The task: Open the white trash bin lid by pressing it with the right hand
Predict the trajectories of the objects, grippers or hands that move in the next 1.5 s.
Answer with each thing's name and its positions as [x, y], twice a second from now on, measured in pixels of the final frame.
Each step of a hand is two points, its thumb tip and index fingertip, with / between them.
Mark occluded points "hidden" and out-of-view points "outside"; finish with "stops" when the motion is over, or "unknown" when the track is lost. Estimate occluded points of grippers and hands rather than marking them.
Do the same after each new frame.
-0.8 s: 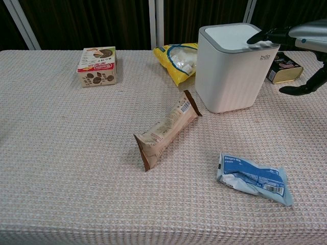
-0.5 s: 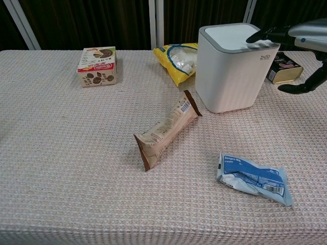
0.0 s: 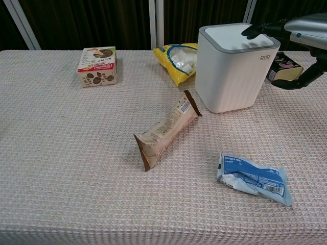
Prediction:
white trash bin lid: [238, 37] [238, 38] [240, 31] [231, 19]
black and silver robot hand: [272, 83]/[247, 38] [267, 84]/[244, 43] [266, 74]/[245, 30] outside

